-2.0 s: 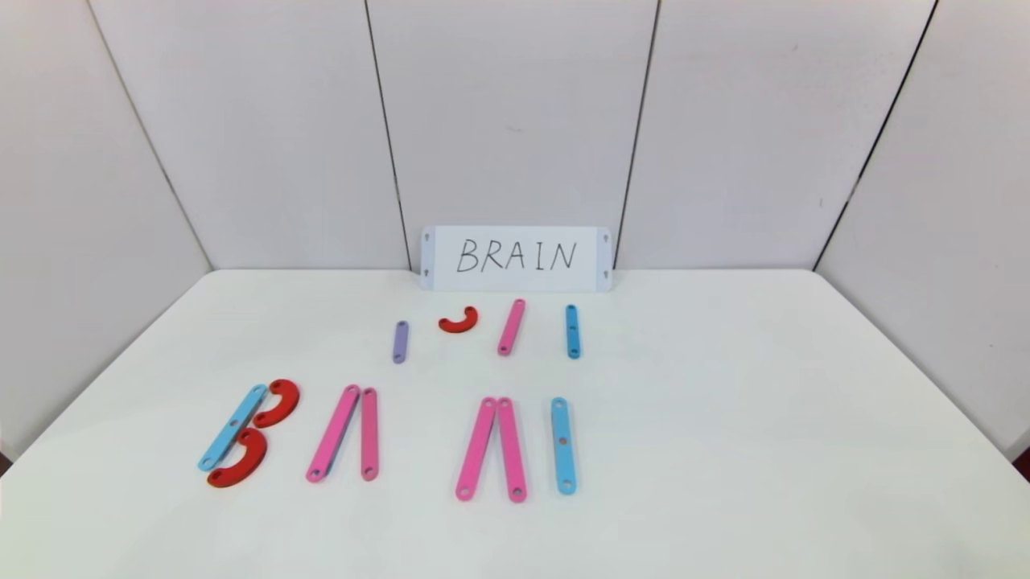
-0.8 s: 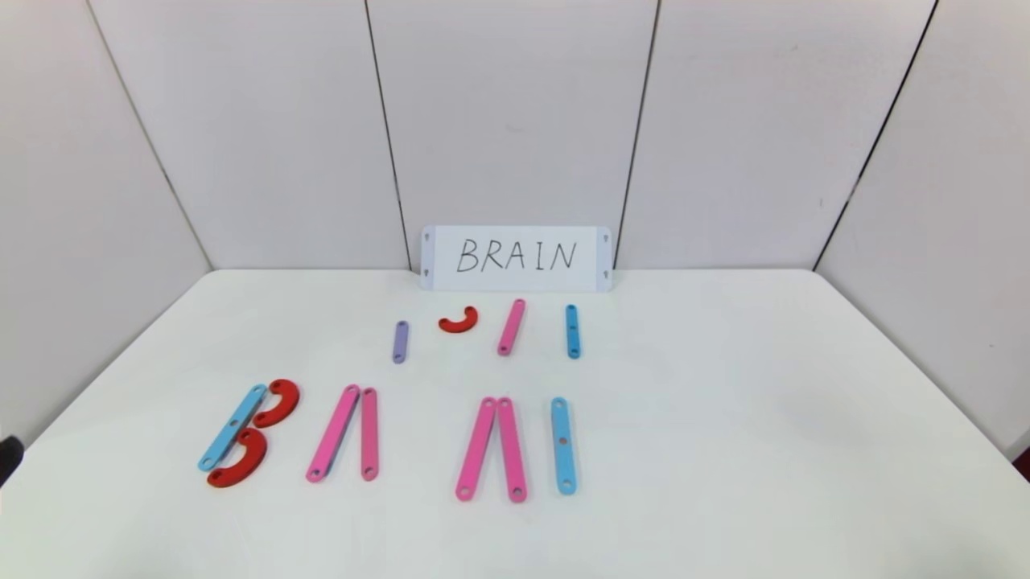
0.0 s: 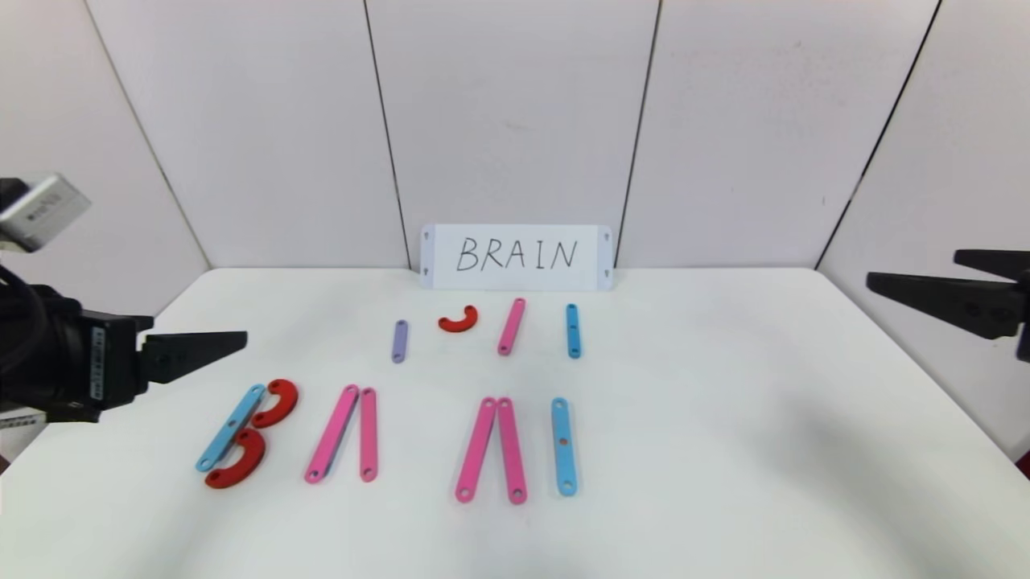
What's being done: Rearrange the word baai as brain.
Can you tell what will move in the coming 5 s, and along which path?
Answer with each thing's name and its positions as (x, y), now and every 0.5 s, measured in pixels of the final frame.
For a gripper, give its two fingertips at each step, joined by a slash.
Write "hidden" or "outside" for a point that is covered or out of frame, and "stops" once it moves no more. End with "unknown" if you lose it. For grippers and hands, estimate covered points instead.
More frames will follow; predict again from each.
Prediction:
long pink strip with blue underside: (333, 433) (333, 433) (333, 433) (333, 433) (333, 433) (322, 430) (318, 402) (319, 361) (320, 319) (326, 321) (332, 330)
robot's left gripper: (145, 324)/(232, 335) (232, 359)/(304, 380) (262, 392)/(330, 416) (277, 407)/(344, 428) (285, 415)/(348, 432) (309, 426)/(328, 431) (313, 424)/(323, 426) (313, 365)/(323, 367) (315, 315)/(324, 315) (322, 317)/(331, 319) (329, 330)/(337, 332)
robot's right gripper: (895, 273)/(978, 258) (768, 290)/(834, 281) (710, 322)/(771, 312) (699, 334)/(759, 323) stops

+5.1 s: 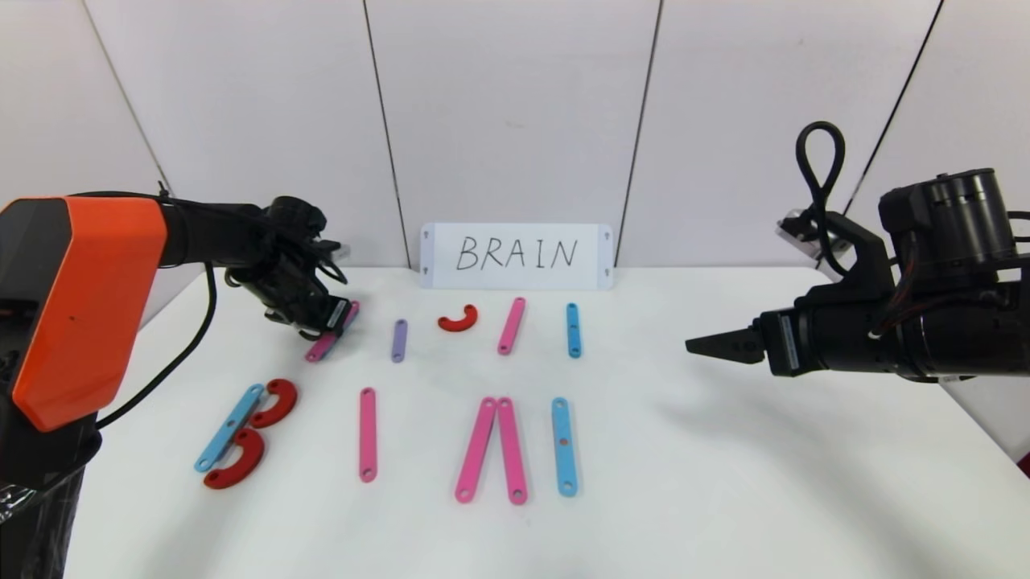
robot's left gripper: (329, 330)/(337, 332) (333, 331)/(340, 333) (332, 331)/(340, 333) (322, 326)/(351, 333) (307, 319)/(362, 326) (295, 313)/(359, 306) (298, 363)/(375, 359) (304, 401)/(384, 392) (313, 420)/(391, 411) (327, 430)/(389, 424) (353, 431)/(364, 430)

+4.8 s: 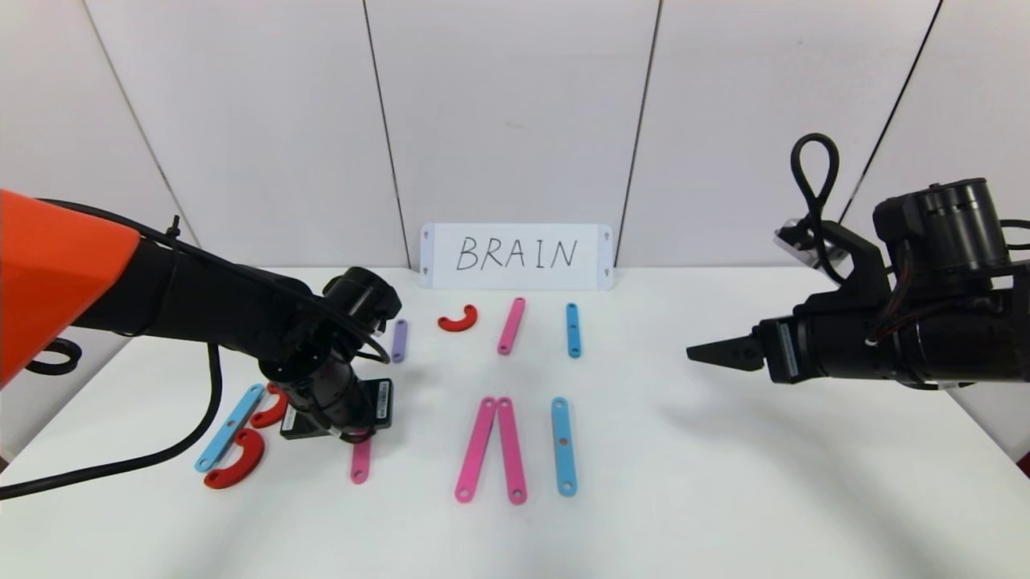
thin pink strip: (364, 436) (363, 424) (385, 376) (445, 325) (498, 319) (524, 336) (532, 348) stops
robot's left gripper: (345, 431)/(371, 428) (353, 429)/(363, 428) (371, 374)/(381, 373) (437, 304)/(446, 303) (494, 301)/(503, 301) (523, 321)/(531, 322) (530, 339)/(538, 339) (529, 341)/(546, 342) (512, 332)/(567, 335) (503, 297)/(567, 295) (429, 280)/(491, 278)
robot's right gripper: (700, 349)/(760, 337) (702, 350)/(760, 340) (718, 333)/(771, 328) (719, 336)/(772, 331) (720, 336)/(774, 331) (724, 336)/(778, 330) (724, 339)/(778, 333) stops

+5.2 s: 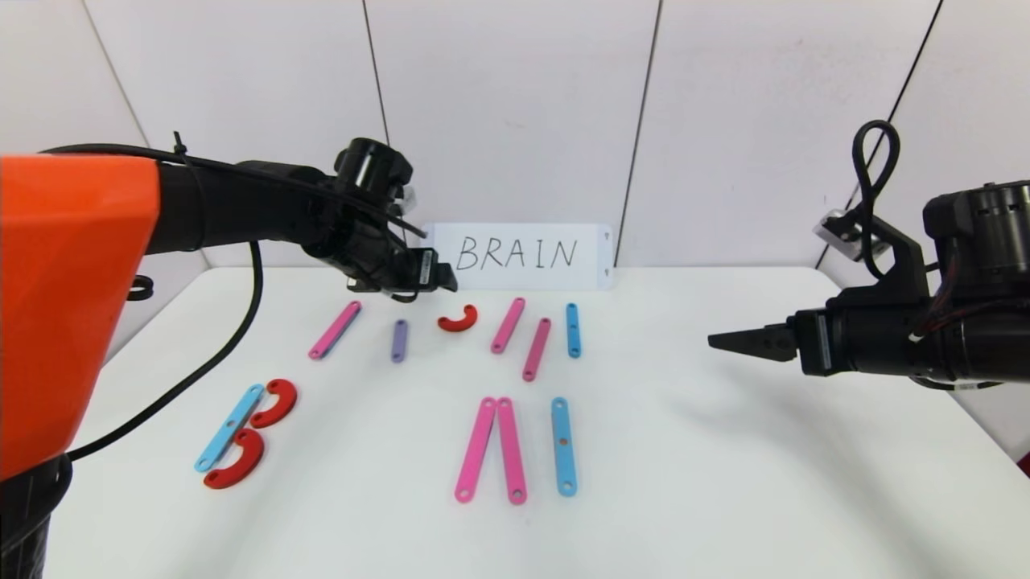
long pink strip with blue underside: (335, 330) (335, 330) (335, 330) (335, 330) (334, 330) (328, 331) (325, 326) (325, 367) (335, 395) (344, 415) (345, 424)
robot's left gripper: (395, 285)/(457, 285) (317, 300)/(381, 302) (293, 318)/(354, 317) (296, 333)/(354, 330) (319, 332)/(340, 330) (323, 332)/(332, 332) (319, 323)/(329, 322) (320, 366)/(331, 366) (332, 394)/(343, 394) (343, 413)/(354, 414) (342, 423)/(353, 423)
robot's right gripper: (722, 339)/(775, 332) (714, 343)/(767, 336) (713, 345)/(765, 338) (712, 347)/(765, 339) (711, 348)/(763, 341) (710, 351)/(763, 343) (707, 356)/(759, 348) stops

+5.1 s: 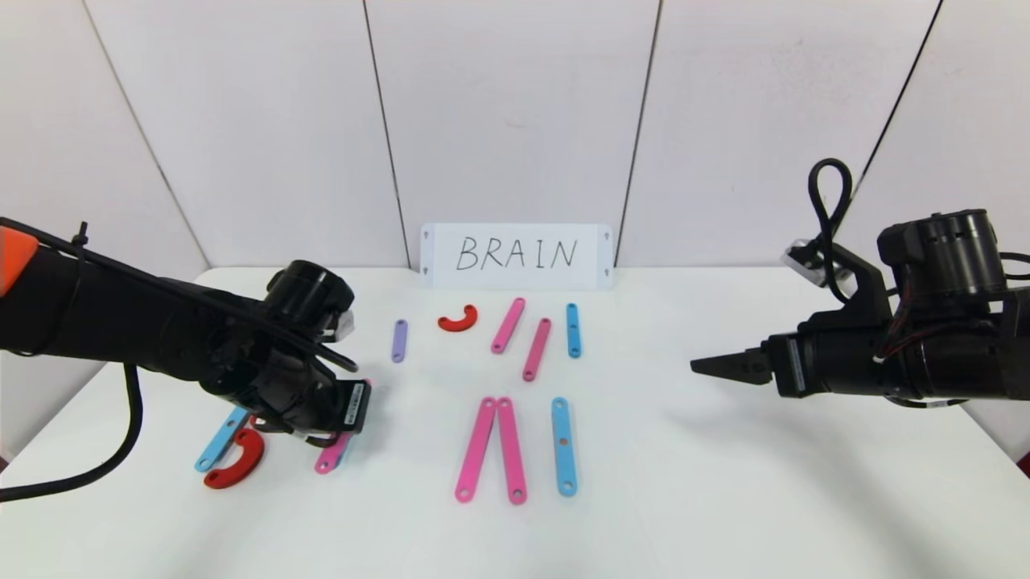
robot's left gripper: (339, 423)/(350, 423) (330, 429)/(342, 430) (327, 437)/(341, 437) (307, 434)/(364, 436) (312, 390)/(386, 393) (355, 318)/(419, 333) (403, 295)/(457, 314) (432, 299)/(479, 316) (443, 298)/(489, 316) (446, 304)/(492, 322) (452, 314)/(480, 326)

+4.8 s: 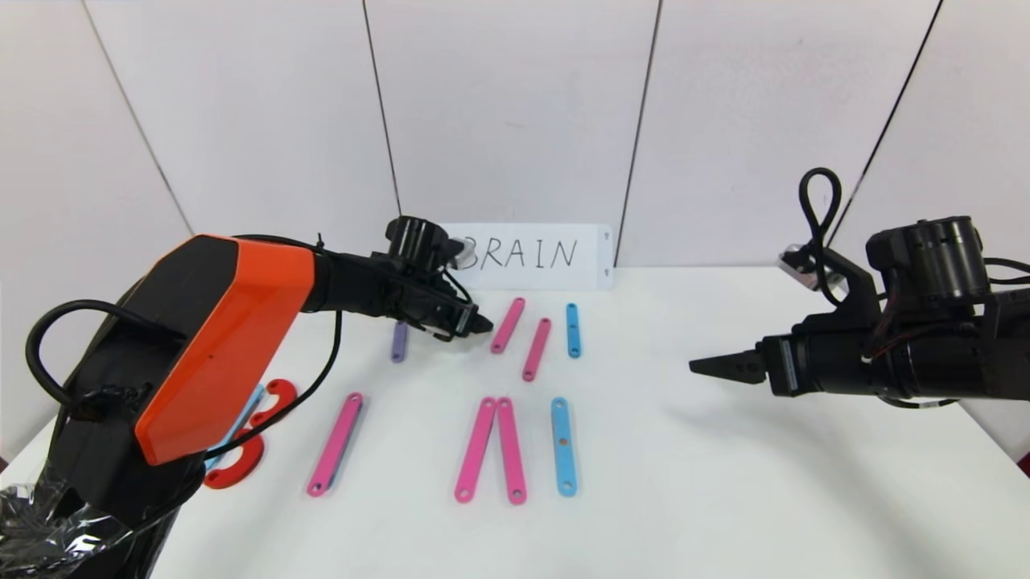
red curved piece: hidden hidden hidden hidden hidden (428, 330) (413, 346) (391, 371) (388, 388) (385, 406) (383, 418)
robot's left gripper: (448, 309)/(488, 326) (459, 322)/(468, 326) (459, 324)/(466, 327) (457, 321)/(464, 324) (455, 313)/(462, 316) (444, 315)/(451, 319) (421, 336)/(431, 338) (397, 355)/(408, 353) (389, 376)/(400, 373) (389, 396)/(401, 393) (389, 398)/(400, 396)

